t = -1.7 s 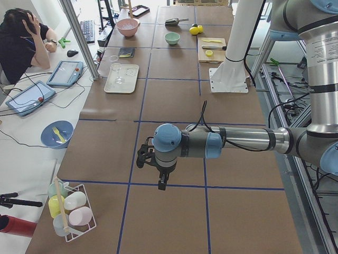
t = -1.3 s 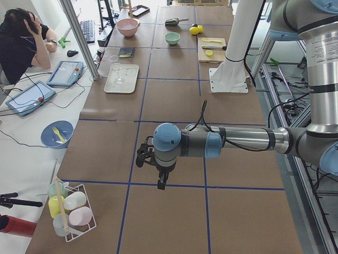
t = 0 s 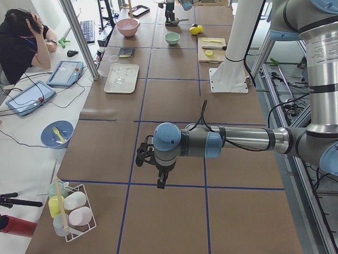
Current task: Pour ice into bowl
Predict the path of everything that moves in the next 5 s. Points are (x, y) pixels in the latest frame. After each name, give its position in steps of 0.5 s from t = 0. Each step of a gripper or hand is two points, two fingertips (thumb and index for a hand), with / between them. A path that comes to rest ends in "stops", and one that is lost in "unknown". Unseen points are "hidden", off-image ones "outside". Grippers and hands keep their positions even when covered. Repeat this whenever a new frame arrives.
green bowl: (172, 38) (172, 38) (172, 38) (168, 40) (164, 42) (163, 65) (162, 89) (163, 91) (164, 92) stops
robot's left gripper: (162, 184)/(167, 165) (162, 184)/(167, 165) (162, 184)/(167, 165) (162, 184)/(167, 164) (161, 183)/(166, 164) (160, 182)/(165, 163) (160, 182)/(165, 163) (159, 182)/(165, 163) (156, 180)/(163, 162) (146, 172)/(156, 156) (133, 160)/(148, 148)
robot's right gripper: (173, 24)/(169, 22) (172, 33)/(168, 30) (171, 36)/(168, 34) (169, 35)/(169, 35) (162, 41)/(162, 41) (161, 61)/(161, 61) (163, 83)/(163, 83) (165, 87)/(165, 86) (155, 79)/(155, 72) (144, 49)/(142, 43) (143, 20)/(139, 15)

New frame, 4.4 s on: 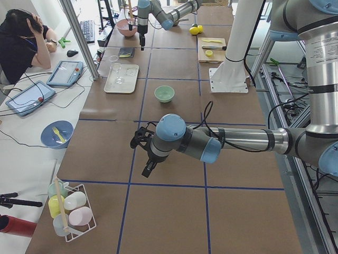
hand on the left: (27, 20)/(33, 14) (27, 19)/(33, 14) (27, 19)/(33, 14) (27, 19)/(32, 14) (27, 20)/(32, 14) (27, 20)/(31, 14) (31, 20)/(35, 15) (37, 22)/(42, 19) (29, 24)/(34, 22) (24, 26)/(29, 24) (21, 28)/(27, 24)
robot's left gripper: (148, 174)/(157, 157) (134, 162)/(149, 150) (126, 144)/(140, 131) (126, 134)/(137, 121) (141, 134)/(149, 120) (155, 138)/(159, 124) (161, 144)/(164, 131) (163, 146)/(165, 134) (162, 147)/(164, 135) (161, 151)/(163, 139) (159, 153)/(160, 140)
robot's right gripper: (144, 52)/(143, 47) (142, 22)/(139, 18) (152, 6)/(149, 2) (160, 5)/(157, 1) stops

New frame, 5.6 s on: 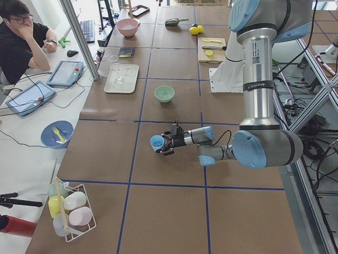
light blue cup: (157, 143) (157, 143) (156, 139) (155, 128) (154, 118) (154, 108) (153, 99) (154, 95) (156, 93) (158, 91) (159, 89)
robot's left gripper: (156, 151)/(157, 139) (154, 152)/(155, 139) (153, 152)/(154, 140) (152, 145)/(154, 136) (150, 117)/(154, 111) (148, 104)/(152, 101) (146, 99)/(151, 100) (149, 94)/(153, 99) (151, 90)/(154, 98) (154, 86)/(156, 95) (156, 85)/(157, 95)
robot's right gripper: (161, 5)/(159, 1) (161, 5)/(158, 1) (161, 5)/(158, 1) (161, 5)/(158, 1) (163, 5)/(161, 1) (168, 5)/(166, 1) stops

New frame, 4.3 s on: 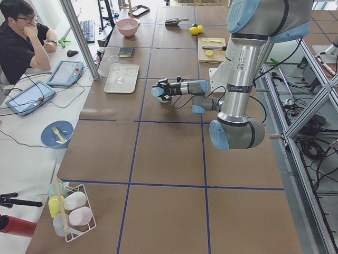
light blue cup: (157, 92) (159, 90) (160, 88) (161, 85) (163, 82) (164, 78) (161, 96) (157, 118) (155, 136) (154, 141) (156, 142)
robot's left gripper: (153, 87)/(155, 96) (155, 86)/(157, 95) (156, 85)/(157, 94) (155, 78)/(157, 86) (157, 79)/(162, 80) (160, 85)/(164, 78) (154, 102)/(157, 94) (152, 126)/(153, 116) (152, 146)/(152, 135) (150, 150)/(151, 139) (153, 150)/(154, 140)

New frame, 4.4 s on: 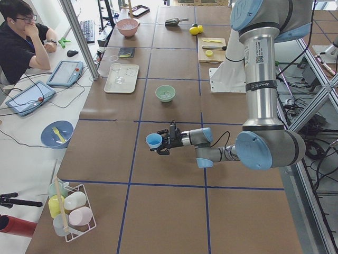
robot's left gripper: (150, 149)/(151, 139) (153, 150)/(153, 140) (154, 149)/(155, 139) (156, 150)/(156, 137) (156, 148)/(157, 135) (154, 143)/(157, 130) (142, 140)/(148, 128) (127, 146)/(137, 136) (119, 168)/(128, 153) (149, 182)/(152, 163) (156, 182)/(158, 163)

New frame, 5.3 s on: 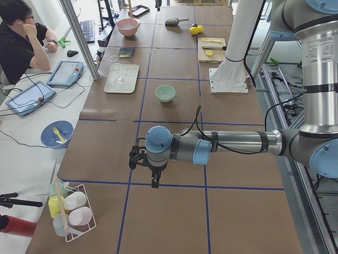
green bowl: (165, 94) (165, 94) (165, 94) (165, 94) (165, 94) (165, 94) (159, 80) (153, 65) (149, 51) (157, 42) (164, 34)
hand on the left: (23, 26)/(27, 23) (23, 25)/(26, 22) (23, 25)/(26, 22) (34, 30)/(37, 26) (49, 36)/(53, 33) (65, 43)/(69, 40) (62, 38)/(66, 35) (57, 32)/(59, 28) (52, 27)/(54, 23) (49, 26)/(53, 23) (46, 25)/(51, 23)
hand on the right: (45, 47)/(51, 52) (46, 47)/(51, 52) (46, 47)/(51, 52) (45, 47)/(50, 52) (45, 47)/(49, 52) (44, 48)/(48, 51) (46, 48)/(49, 53) (48, 49)/(51, 54) (49, 47)/(52, 53) (47, 39)/(51, 41) (45, 30)/(49, 30)
robot's right gripper: (160, 10)/(158, 7) (158, 27)/(155, 25) (160, 50)/(158, 46) (159, 75)/(159, 69) (164, 86)/(163, 79) (165, 88)/(165, 85) (164, 85)/(164, 85) (152, 66)/(152, 66) (149, 44)/(149, 44) (155, 30)/(154, 30) (164, 24)/(164, 24)

